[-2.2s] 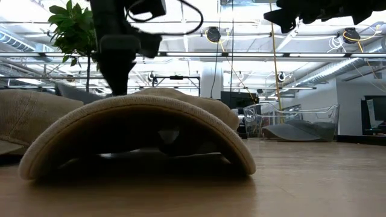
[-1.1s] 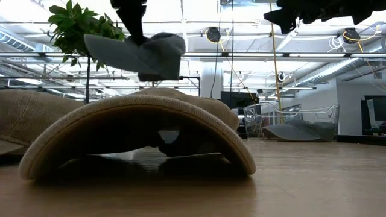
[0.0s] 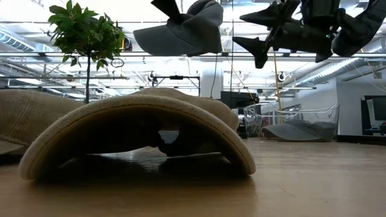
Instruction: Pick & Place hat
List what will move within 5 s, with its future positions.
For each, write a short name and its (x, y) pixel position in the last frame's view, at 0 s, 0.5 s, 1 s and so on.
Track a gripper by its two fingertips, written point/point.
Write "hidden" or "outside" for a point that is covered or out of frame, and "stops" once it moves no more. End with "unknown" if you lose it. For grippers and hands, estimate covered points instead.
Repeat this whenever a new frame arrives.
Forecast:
grey baseball cap: (181, 30) (184, 27) (184, 27) (186, 27) (188, 27) (190, 28) (197, 32) (210, 40) (220, 45) (231, 51) (248, 64)
robot's left gripper: (182, 23)/(182, 23) (185, 21)/(185, 21) (185, 21)/(185, 21) (185, 23)/(185, 23) (186, 24)/(186, 24) (186, 24)/(186, 24) (186, 24)/(186, 24) (182, 28)/(189, 25) (184, 11)/(189, 2) (162, 8)/outside (156, 5)/outside
robot's right gripper: (241, 15)/(235, 34) (232, 4)/(224, 27) outside/(216, 12) outside/(208, 4) outside/(207, 4) outside (209, 0)/(209, 0) (209, 1)/(209, 1) (212, 9)/(212, 9) (225, 19)/(225, 19) (242, 34)/(242, 34)

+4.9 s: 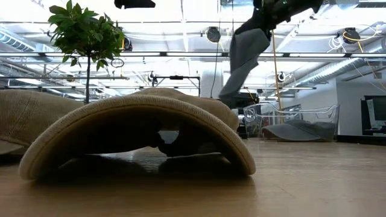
grey baseball cap: (244, 62) (262, 71) (269, 79) (275, 88) (277, 95) (279, 103) (284, 110) (288, 113) stops
robot's right gripper: (238, 33)/(238, 33) (257, 43)/(257, 43) (268, 65)/(268, 65) (264, 71)/(264, 71) (259, 59)/(259, 59) (269, 76)/(269, 76) (290, 89)/(290, 89) (305, 100)/(305, 100) (302, 102)/(303, 102) (293, 92)/(303, 91) (263, 73)/(267, 76)

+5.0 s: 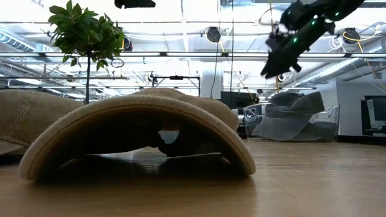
grey baseball cap: (288, 115) (291, 117) (293, 120) (294, 121) (293, 121) (292, 119) (296, 120) (294, 123) stops
robot's right gripper: (263, 73)/(267, 76) (287, 114)/(287, 114) (295, 126)/(295, 126) (284, 97)/(284, 97) (278, 116)/(278, 116) (280, 120)/(280, 120) (289, 96)/(289, 96) (299, 123)/(299, 123) (291, 105)/(291, 105) (258, 72)/(258, 72) (249, 38)/(249, 38)

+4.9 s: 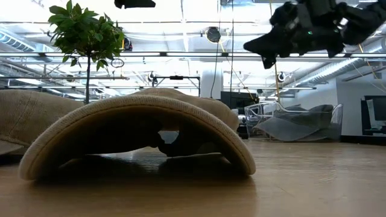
grey baseball cap: (175, 123) (175, 123) (175, 123) (175, 123) (175, 123) (175, 123) (175, 123) (175, 123) (176, 117) (180, 89) (184, 61)
robot's left gripper: (156, 5)/outside (157, 2)/outside (157, 3)/outside (153, 63)/(160, 52) (177, 96)/(183, 97) (182, 113)/(190, 115) (182, 116)/(191, 118) (184, 117)/(189, 118) (187, 116)/(187, 117) (189, 87)/(190, 87) (181, 46)/(181, 46)
robot's right gripper: (246, 41)/(246, 41) (260, 38)/(258, 41) (262, 37)/(257, 45) (262, 37)/(257, 45) (262, 38)/(257, 46) (262, 39)/(257, 47) (262, 40)/(257, 47) (262, 40)/(257, 47) (262, 40)/(257, 47) (262, 41)/(257, 48) (259, 46)/(255, 53)

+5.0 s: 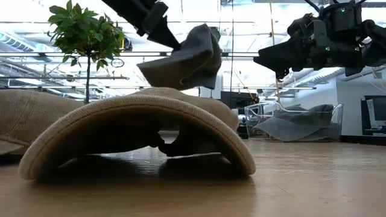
grey baseball cap: (184, 61) (186, 56) (189, 51) (190, 50) (191, 49) (212, 57) (233, 66) (254, 75) (268, 79) (278, 72) (288, 64)
robot's left gripper: (181, 46)/(181, 46) (183, 39)/(183, 39) (184, 37)/(184, 37) (184, 37)/(184, 37) (184, 38)/(184, 38) (182, 40)/(184, 40) (176, 42)/(187, 41) stops
robot's right gripper: (259, 46)/(255, 53) (252, 51)/(251, 62) (231, 39)/(229, 55) (218, 18)/(213, 41) (216, 20)/(213, 32) (215, 22)/(215, 23) (224, 24)/(224, 25) (247, 42)/(247, 43) (260, 59)/(261, 59) (263, 45)/(263, 45) (275, 48)/(275, 48)

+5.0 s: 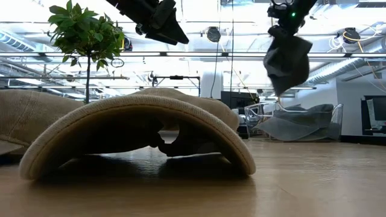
grey baseball cap: (288, 64) (286, 75) (284, 86) (292, 97) (289, 104) (288, 107) (290, 109) (290, 112) (291, 113) stops
robot's right gripper: (275, 48)/(275, 48) (265, 56)/(265, 56) (279, 55)/(279, 56) (301, 74)/(301, 74) (286, 87)/(286, 87) (302, 97)/(302, 96) (301, 90)/(305, 86) (264, 75)/(266, 76) (275, 114)/(275, 114) (270, 97)/(270, 97) (253, 47)/(253, 47)

